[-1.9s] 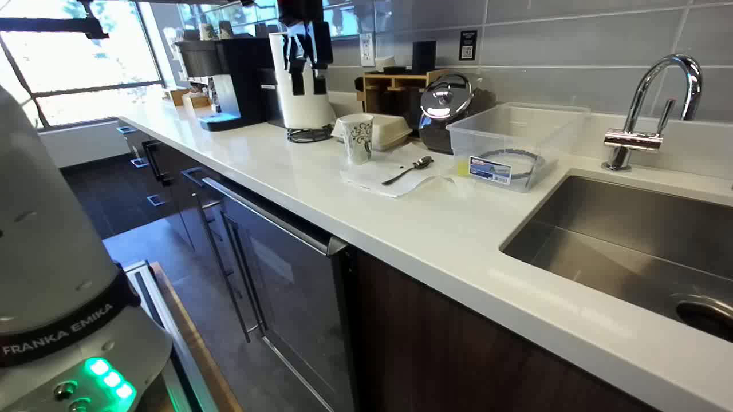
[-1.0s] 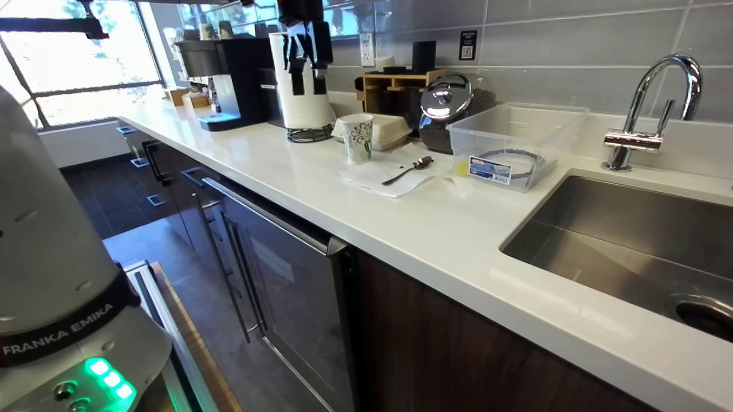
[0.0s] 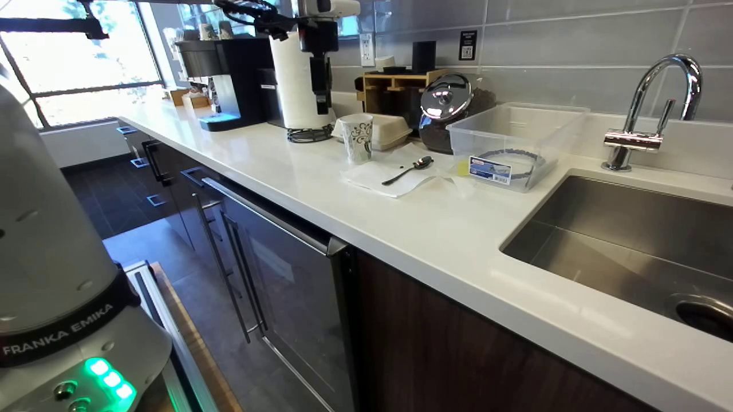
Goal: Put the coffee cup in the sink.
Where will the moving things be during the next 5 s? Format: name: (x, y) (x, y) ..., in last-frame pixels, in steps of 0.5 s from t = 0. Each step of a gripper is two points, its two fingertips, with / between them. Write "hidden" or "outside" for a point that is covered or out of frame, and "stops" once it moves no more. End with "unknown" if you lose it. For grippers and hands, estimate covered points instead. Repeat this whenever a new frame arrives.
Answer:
patterned paper coffee cup: (357, 137) (357, 137) (357, 137) (358, 137) (349, 125) (354, 106) (371, 96) (405, 81) (456, 71) (517, 72) (577, 72)
gripper: (325, 114)/(328, 108) (343, 124)/(350, 112) (352, 133)/(356, 124) (354, 128)/(354, 127) (345, 110)/(346, 110) (345, 80)/(346, 80) (354, 77)/(355, 77) (389, 62)/(390, 62) (422, 38)/(424, 38) (430, 37)/(432, 37) (541, 35)/(543, 35)

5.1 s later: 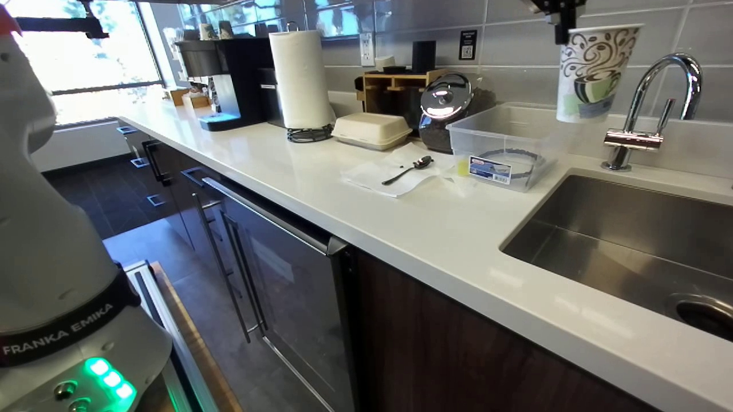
patterned paper coffee cup: (593, 72) (652, 126) (684, 159) (681, 180) (677, 213) (675, 246) (673, 275) (673, 279) stops
gripper: (566, 44)/(569, 43) (636, 98)/(639, 97) (658, 140)/(661, 140) (659, 142)/(662, 142) (644, 198)/(647, 198) (645, 239)/(648, 239) (650, 255)/(652, 255) (652, 261)/(655, 261) (647, 267)/(650, 267) (635, 248)/(676, 246) (614, 197)/(676, 195)

